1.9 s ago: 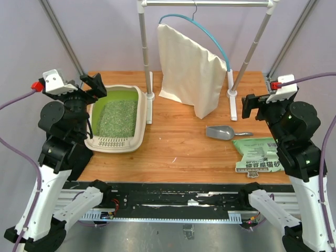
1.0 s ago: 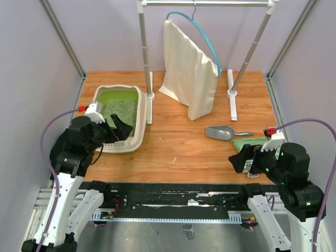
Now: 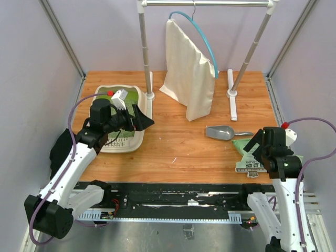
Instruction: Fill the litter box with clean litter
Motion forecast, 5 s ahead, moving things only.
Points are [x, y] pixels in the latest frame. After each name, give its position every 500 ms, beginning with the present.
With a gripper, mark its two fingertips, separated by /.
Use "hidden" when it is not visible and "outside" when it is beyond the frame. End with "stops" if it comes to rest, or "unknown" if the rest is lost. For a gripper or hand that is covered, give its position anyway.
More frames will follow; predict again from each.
green litter bag: [261, 154] [261, 154] [261, 154] [261, 154] [261, 154] [259, 147] [257, 144] [256, 143] [257, 142] [262, 138] [267, 133]
metal scoop: [226, 133] [226, 133] [226, 133] [226, 133] [226, 133] [222, 129] [220, 127] [219, 126] stops
metal bag clip: [253, 172] [253, 172] [253, 172] [252, 172] [252, 172] [250, 164] [248, 161] [248, 160] [250, 160] [250, 151] [251, 140]
robot's left gripper: [141, 121]/[154, 121] [143, 116]/[155, 117] [142, 110]/[154, 113] [143, 108]/[156, 112] [145, 109]/[157, 112] [145, 109]/[157, 112] [145, 108]/[157, 112] [147, 109]/[158, 113] stops
robot's right gripper: [250, 147]/[269, 161] [262, 152]/[278, 169] [266, 155]/[278, 174] [275, 158]/[283, 175] [265, 163]/[270, 179] [264, 155]/[267, 164] [272, 154]/[272, 154] [277, 154]/[284, 169] [271, 149]/[278, 164] [268, 145]/[270, 151] [279, 135]/[279, 135]

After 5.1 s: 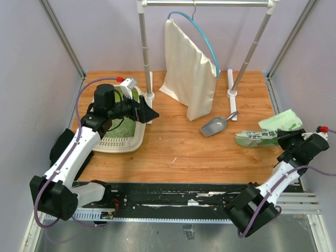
green litter bag: [269, 131] [260, 129] [230, 135] [220, 143] [228, 146] [228, 146] [226, 145] [222, 145] [208, 152] [191, 154] [184, 155]
metal scoop: [217, 124] [217, 124] [217, 124] [208, 120] [211, 119] [210, 119] [207, 118] [204, 117] hidden [205, 120] [205, 120]
metal bag clip: [251, 138] [266, 145] [245, 155] [238, 151] [249, 155] [249, 155] [247, 153] [238, 156] [226, 160] [210, 152] [203, 149]
robot's left gripper: [148, 110]/[159, 114] [147, 111]/[158, 115] [144, 108]/[155, 115] [144, 109]/[155, 116] [146, 111]/[157, 116] [146, 112]/[156, 117] [146, 113]/[156, 118] [146, 113]/[156, 118] [146, 113]/[156, 118] [152, 124]/[158, 131] [157, 133]/[161, 143]
robot's right gripper: [279, 131]/[279, 131] [271, 113]/[271, 114] [242, 118]/[243, 118] [214, 127]/[222, 124] [239, 126]/[257, 132] [233, 124]/[242, 133] [231, 127]/[231, 127] [224, 126]/[224, 126] [201, 135]/[201, 135] [174, 141]/[174, 141] [167, 143]/[167, 143]

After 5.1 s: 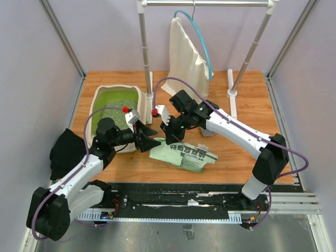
green litter bag: [183, 155] [181, 155] [178, 154] [177, 154] [177, 154] [177, 154] [177, 154] [177, 154] [177, 153] [175, 153] [173, 154]
metal bag clip: [202, 149] [202, 149] [200, 147] [200, 146] hidden [201, 145] [212, 142] [232, 148] [223, 153] hidden hidden
robot's left gripper: [157, 134]/[161, 143] [160, 141]/[160, 141] [157, 141]/[157, 141] [156, 141]/[156, 141] [157, 141]/[157, 141] [157, 140]/[157, 140] [156, 140]/[156, 140] [156, 139]/[156, 139] [155, 141]/[155, 141] [153, 143]/[153, 143] [153, 143]/[153, 143]
robot's right gripper: [167, 144]/[167, 143] [171, 146]/[176, 135] [198, 151]/[208, 132] [197, 154]/[205, 139] [194, 150]/[199, 141] [196, 148]/[197, 145] [214, 138]/[216, 136] [229, 146]/[232, 147] [224, 147]/[233, 150] [213, 138]/[221, 133] [191, 162]/[193, 143]

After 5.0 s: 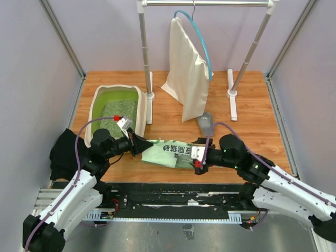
green litter bag: [173, 154] [173, 154] [172, 154] [172, 154] [172, 154] [171, 153] [172, 153] [173, 139] stops
robot's left gripper: [153, 143]/[153, 143] [153, 144]/[153, 144] [152, 144]/[152, 144] [152, 144]/[152, 144] [152, 143]/[152, 143] [153, 144]/[153, 144] [151, 139]/[154, 143] [142, 129]/[150, 138] [146, 120]/[157, 130] [162, 106]/[170, 116] [166, 110]/[170, 118]
robot's right gripper: [190, 162]/[191, 143] [186, 153]/[187, 139] [186, 155]/[188, 142] [186, 158]/[188, 143] [188, 151]/[190, 141] [185, 144]/[187, 137] [187, 136]/[187, 136] [189, 138]/[192, 135] [198, 143]/[209, 138] [206, 147]/[222, 140] [208, 139]/[223, 134]

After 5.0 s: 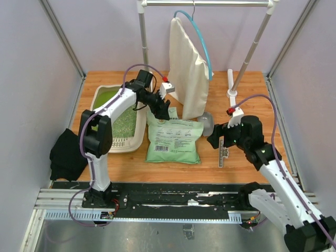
green litter bag: [173, 139] [176, 137] [177, 131] [174, 142] [173, 147] [172, 147] [172, 153] [173, 156] stops
robot's left gripper: [166, 111]/[170, 119] [167, 119]/[167, 119] [165, 122]/[165, 122] [167, 143]/[167, 143] [167, 144]/[167, 144] [168, 145]/[168, 145] [165, 143]/[165, 143] [163, 146]/[163, 146] stops
robot's right gripper: [207, 138]/[222, 134] [203, 140]/[214, 134] [207, 140]/[214, 130] [203, 145]/[209, 135] [190, 149]/[199, 135] [185, 140]/[194, 128] [186, 138]/[195, 126] [182, 145]/[188, 134] [182, 152]/[187, 141] [180, 150]/[186, 138] [179, 149]/[187, 138]

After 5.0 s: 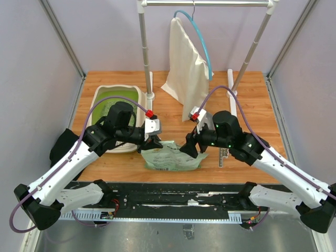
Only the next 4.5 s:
green litter bag: [173, 156] [173, 156] [173, 155] [175, 147] [177, 138] [177, 138] [177, 138] [178, 141] [180, 142] [181, 139]
robot's left gripper: [163, 147]/[163, 147] [163, 147]/[163, 147] [163, 147]/[163, 147] [169, 127]/[169, 127] [172, 128]/[172, 128] [173, 127]/[173, 127] [172, 125]/[172, 126] [166, 124]/[167, 132] [165, 127]/[166, 134] [167, 121]/[169, 131]
robot's right gripper: [180, 149]/[187, 138] [179, 147]/[185, 138] [183, 149]/[185, 147] [189, 129]/[189, 128] [195, 125]/[199, 122] [185, 138]/[188, 129] [180, 145]/[182, 140] [177, 150]/[177, 150] [185, 143]/[189, 133] [218, 121]/[231, 118]

